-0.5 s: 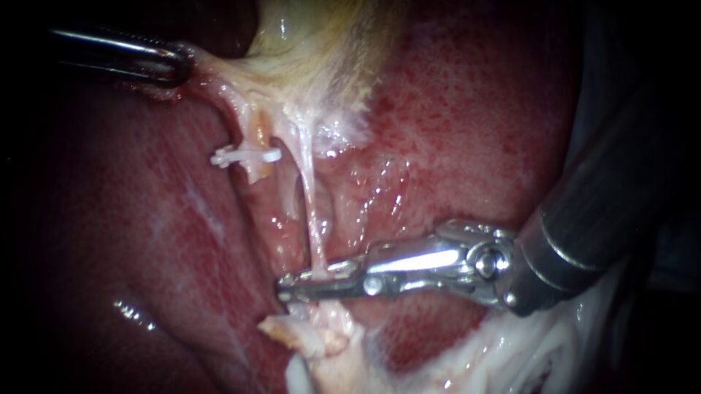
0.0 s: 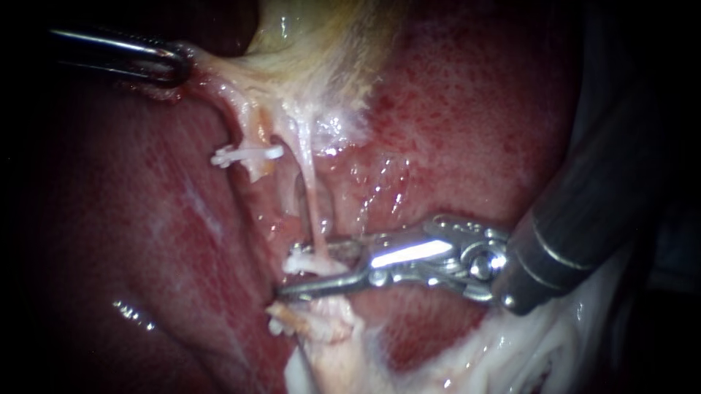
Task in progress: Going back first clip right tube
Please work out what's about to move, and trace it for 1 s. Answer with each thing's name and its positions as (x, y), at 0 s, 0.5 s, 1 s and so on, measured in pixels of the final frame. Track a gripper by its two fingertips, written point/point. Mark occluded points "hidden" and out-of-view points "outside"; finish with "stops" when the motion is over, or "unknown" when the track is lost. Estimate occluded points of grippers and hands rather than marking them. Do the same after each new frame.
right gripper: (295, 250)/(275, 294) (330, 228)/(322, 283) (413, 196)/(411, 265)

